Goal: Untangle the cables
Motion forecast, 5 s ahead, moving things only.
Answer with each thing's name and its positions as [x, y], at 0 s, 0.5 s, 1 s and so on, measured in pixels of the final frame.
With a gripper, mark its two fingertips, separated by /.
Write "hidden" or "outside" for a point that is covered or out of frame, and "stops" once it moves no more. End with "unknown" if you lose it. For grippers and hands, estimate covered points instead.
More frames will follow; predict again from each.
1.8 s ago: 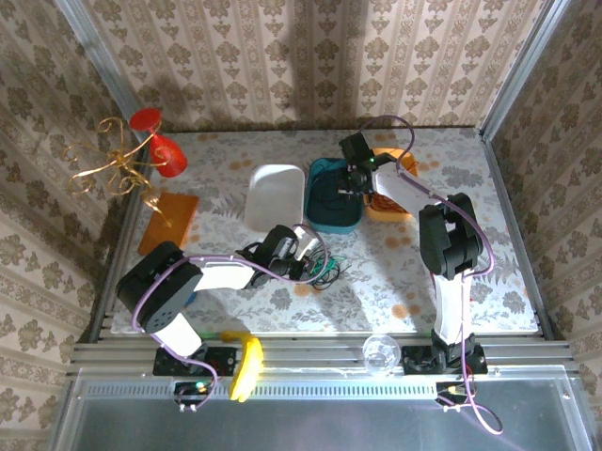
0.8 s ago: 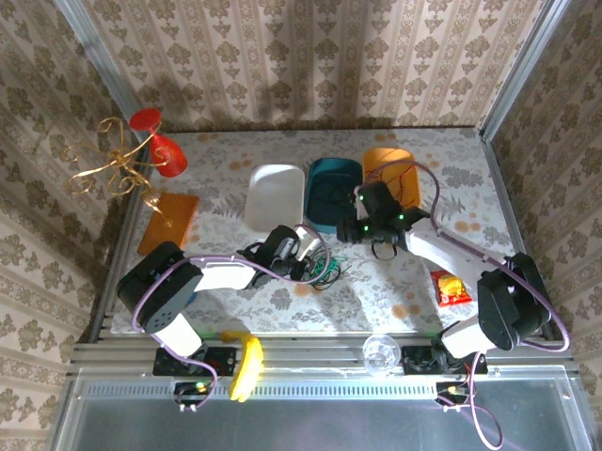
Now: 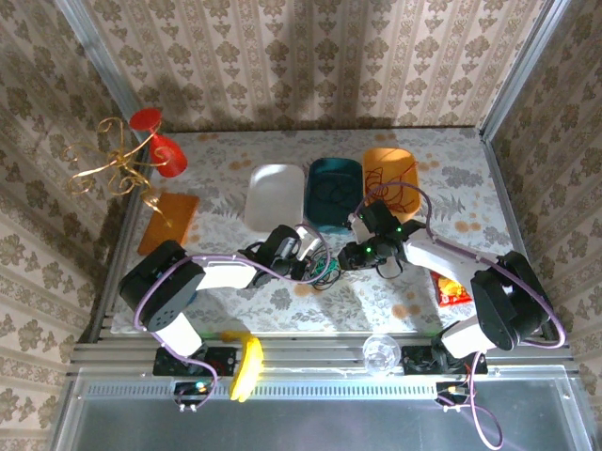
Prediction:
black cable: [326, 269] [326, 267] [334, 263] [344, 258] [362, 249] hidden [448, 186] [403, 185] [347, 184] [335, 187] [334, 191]
black cable: [323, 271] [323, 271] [324, 270] [327, 269] [329, 268] [362, 246] [369, 242] stops
black cable: [321, 266] [321, 266] [322, 265] [324, 265] [326, 264] [355, 248] [362, 244] stops
green cable: [325, 268] [325, 268] [327, 265] [329, 261] [333, 259] [362, 249] [367, 246] stops
green cable: [321, 270] [321, 270] [322, 268] [323, 266] [326, 264] [359, 256] [367, 253] stops
robot's left gripper: [311, 262]/[313, 264] [311, 262]/[313, 264] [312, 262]/[314, 263] [312, 261]/[314, 263] [314, 258]/[316, 259] [311, 260]/[313, 261] [308, 260]/[310, 262] [305, 257]/[308, 260] [293, 239]/[298, 242] [293, 244]/[300, 248] [304, 242]/[314, 248]
robot's right gripper: [341, 265]/[348, 264] [338, 266]/[344, 265] [336, 261]/[341, 261] [340, 257]/[341, 257] [393, 237]/[394, 238] [473, 230]/[474, 231] [488, 200]/[488, 201] [381, 161]/[382, 162] [360, 170]/[360, 170] [346, 198]/[356, 200] [368, 193]/[385, 197]

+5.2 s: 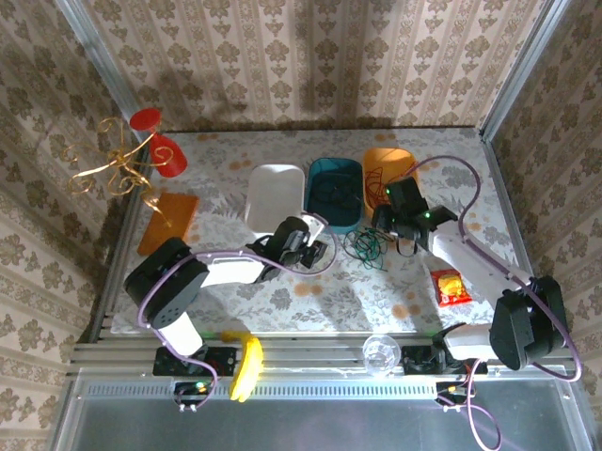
black cable: [370, 241] [370, 241] [371, 241] [369, 245] [359, 253] [365, 254] [378, 253] [390, 251] [400, 252] [394, 260] [367, 277]
black cable: [362, 244] [363, 244] [364, 244] [361, 248] [351, 257] [347, 261] [343, 263] [339, 262] [336, 257] [331, 257] [322, 259]
green cable: [368, 246] [368, 246] [369, 245] [365, 248] [356, 256] [358, 258] [364, 258] [363, 256] [355, 251] [348, 254] [339, 259]
green cable: [368, 253] [368, 252] [368, 252] [362, 257] [352, 267] [348, 270] [344, 270] [338, 269] [329, 265] [324, 262] [322, 261]
robot's left gripper: [313, 239]/[323, 245] [340, 240]/[350, 248] [341, 240]/[350, 249] [338, 246]/[347, 255] [342, 247]/[350, 256] [338, 255]/[345, 264] [331, 256]/[338, 265] [320, 256]/[329, 264] [310, 256]/[319, 263] [296, 254]/[306, 261] [295, 254]/[305, 260]
robot's right gripper: [380, 218]/[397, 222] [396, 246]/[410, 253] [387, 236]/[396, 242] [392, 250]/[392, 250] [372, 252]/[373, 252] [397, 250]/[398, 250] [457, 231]/[458, 231] [492, 224]/[492, 225] [507, 225]/[508, 226] [532, 239]/[533, 240] [417, 243]/[417, 244]

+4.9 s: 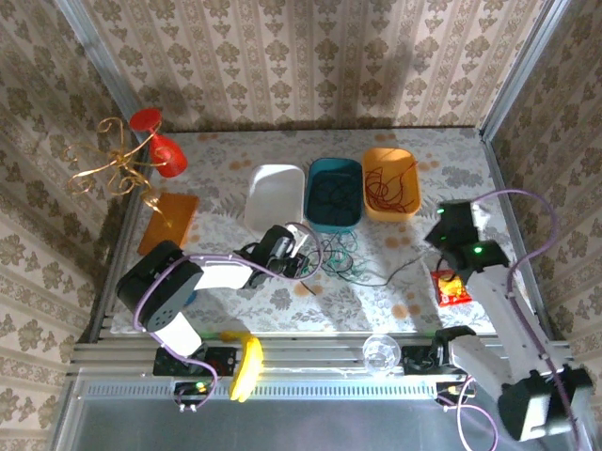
black cable: [371, 272] [356, 289] [353, 294] [354, 295] [352, 294] [351, 293] [351, 292] [349, 283] [347, 266] [367, 245] [393, 232]
black cable: [324, 258] [318, 262] [314, 264] [310, 264] [310, 264] [310, 265] [309, 265] [309, 262] [312, 258] [323, 253] [342, 246]
green cable: [340, 256] [335, 269] [333, 273] [331, 275] [329, 276] [326, 277] [326, 277] [329, 271] [333, 260] [345, 249] [361, 241]
green cable: [322, 260] [322, 262] [320, 263] [317, 262] [316, 264] [315, 265] [315, 266] [318, 264] [325, 259] [333, 254] [345, 251]
robot's left gripper: [294, 254]/[304, 260] [297, 254]/[307, 260] [297, 252]/[307, 258] [290, 244]/[301, 247] [289, 238]/[299, 240] [306, 239]/[318, 244] [298, 236]/[311, 240] [304, 239]/[318, 245] [319, 243]/[329, 249] stops
robot's right gripper: [449, 235]/[449, 235] [362, 270]/[372, 268] [329, 305]/[347, 291] [324, 311]/[337, 296] [338, 318]/[344, 308] [341, 282]/[344, 279] [334, 319]/[343, 308] [337, 308]/[337, 308] [339, 256]/[340, 256] [370, 227]/[371, 227] [413, 215]/[414, 215]

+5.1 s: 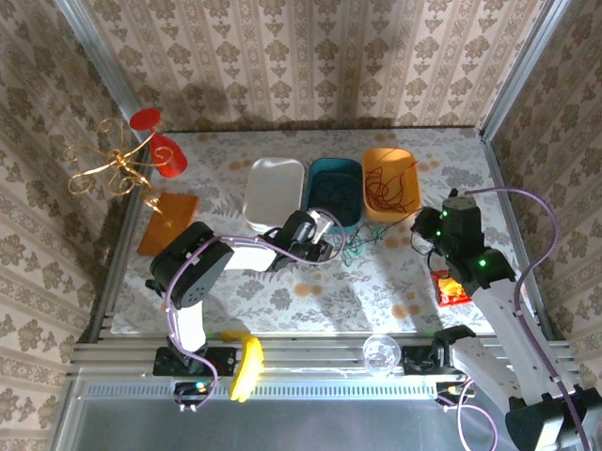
black cable: [400, 230] [398, 231] [396, 231] [394, 232] [392, 231] [395, 226] [401, 217] [406, 211] [410, 218] [414, 226] [392, 211]
black cable: [348, 243] [352, 241] [357, 238] [361, 235] [357, 234] [359, 231] [367, 226] [371, 223] [359, 230] [346, 237] [337, 242]
green cable: [365, 240] [366, 237] [366, 235] [367, 232] [367, 230] [370, 225] [376, 218] [380, 214] [373, 222] [366, 230] [359, 235]
green cable: [349, 250] [347, 252] [345, 255] [342, 257] [340, 253] [340, 251] [342, 251] [340, 251] [326, 254] [312, 257] [300, 261]
robot's left gripper: [319, 244]/[328, 249] [317, 254]/[328, 265] [355, 241]/[363, 254] [345, 233]/[354, 243] [325, 250]/[334, 259] [361, 230]/[369, 243] [357, 242]/[364, 253] [339, 242]/[348, 252] [310, 244]/[321, 252] [289, 244]/[301, 250] [310, 239]/[322, 246]
robot's right gripper: [423, 215]/[424, 215] [412, 213]/[413, 214] [396, 216]/[397, 217] [400, 214]/[401, 214] [408, 211]/[409, 211] [396, 212]/[396, 212] [396, 199]/[396, 199] [423, 185]/[423, 186] [441, 195]/[441, 195] [453, 229]/[453, 229] [387, 172]/[388, 172]

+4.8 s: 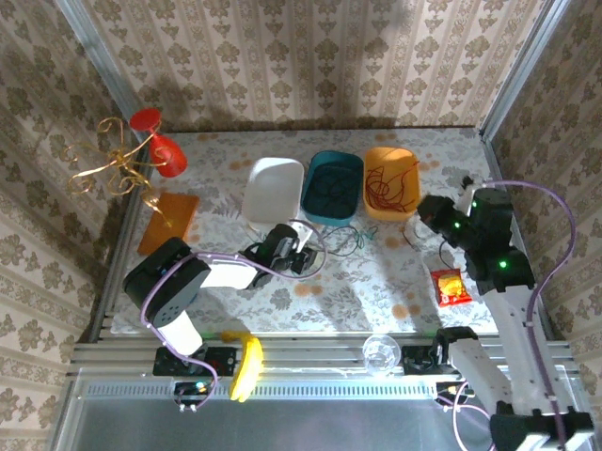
black cable: [416, 230] [357, 182] [331, 180] [331, 190] stops
black cable: [339, 241] [334, 242] [311, 244] [311, 244] [311, 244] [301, 246] [299, 248] [304, 249] [309, 250] [339, 244] [351, 215]
green cable: [362, 235] [355, 236] [337, 238] [337, 238] [337, 238] [325, 241] [321, 243] [324, 244] [326, 244] [346, 245] [345, 227]
green cable: [303, 258] [297, 265] [276, 269] [276, 269] [276, 268] [273, 264] [273, 263] [276, 263] [278, 263] [282, 259] [284, 256]
robot's left gripper: [300, 244]/[313, 251] [305, 233]/[318, 238] [274, 219]/[289, 221] [274, 221]/[289, 223] [276, 223]/[290, 225] [260, 226]/[275, 223] [237, 239]/[263, 228] [234, 240]/[264, 233] [272, 262]/[295, 269] [272, 260]/[287, 265] [273, 260]/[288, 264]
robot's right gripper: [420, 202]/[420, 202] [350, 149]/[351, 149] [326, 155]/[327, 155] [342, 171]/[355, 179] [330, 189]/[345, 190] [299, 259]/[310, 254] [293, 262]/[304, 253] [299, 258]/[299, 258] [313, 262]/[313, 262] [339, 231]/[340, 230] [346, 186]/[347, 186]

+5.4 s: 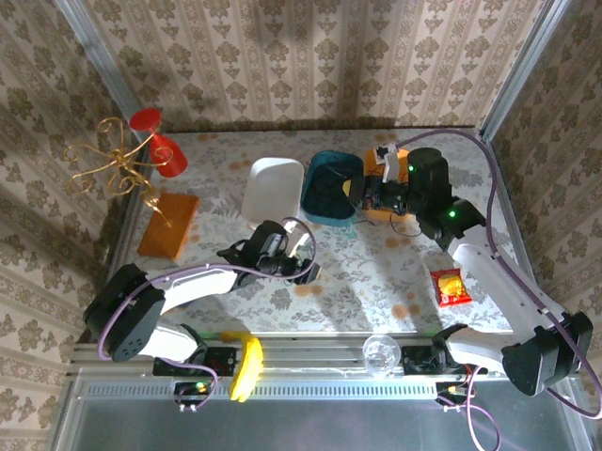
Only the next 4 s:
black cable: [357, 225] [355, 231] [351, 228] [357, 229] [357, 196] [347, 176] [335, 183] [330, 188] [330, 191]
green cable: [349, 231] [345, 243] [344, 240] [341, 240] [338, 244] stops
robot's left gripper: [296, 253]/[316, 268] [306, 228]/[329, 243] [277, 233]/[302, 239] [297, 227]/[320, 239] [304, 230]/[326, 242] [274, 229]/[299, 232] [268, 229]/[293, 231] [260, 232]/[287, 234] [278, 235]/[303, 243]
robot's right gripper: [345, 187]/[345, 187] [344, 200]/[345, 200] [343, 174]/[344, 174] [337, 217]/[337, 217] [354, 204]/[355, 204] [342, 153]/[342, 153] [324, 183]/[332, 185] [323, 191]/[338, 193] [328, 243]/[341, 241]

